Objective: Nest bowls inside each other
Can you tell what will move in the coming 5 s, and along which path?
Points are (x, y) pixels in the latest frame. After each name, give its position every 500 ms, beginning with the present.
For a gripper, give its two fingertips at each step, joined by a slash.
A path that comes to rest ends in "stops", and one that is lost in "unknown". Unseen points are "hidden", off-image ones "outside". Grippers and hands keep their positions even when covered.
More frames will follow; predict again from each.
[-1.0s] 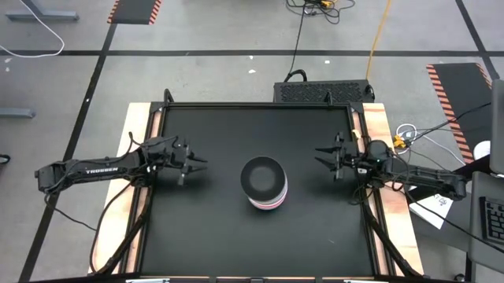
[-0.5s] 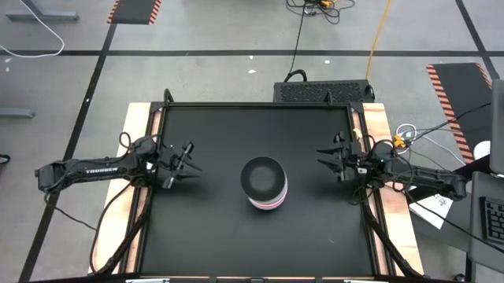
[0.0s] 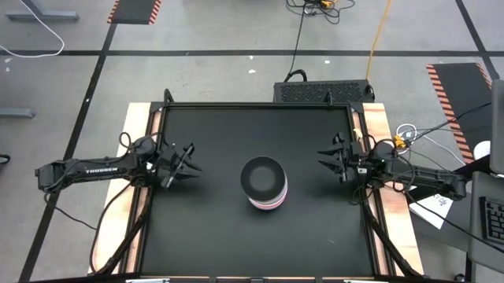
left gripper: (202, 171)/(198, 176) (206, 166)/(203, 171) (202, 167)/(200, 173) (202, 183)/(200, 189) (208, 188)/(204, 194) (198, 192)/(193, 198) (188, 186)/(182, 193) stops
right gripper: (317, 152)/(318, 161) (313, 159)/(313, 167) (312, 158)/(312, 166) (312, 157)/(312, 165) (312, 156)/(312, 164) (313, 156)/(313, 164) (313, 156)/(313, 164) (311, 160)/(312, 169) stops

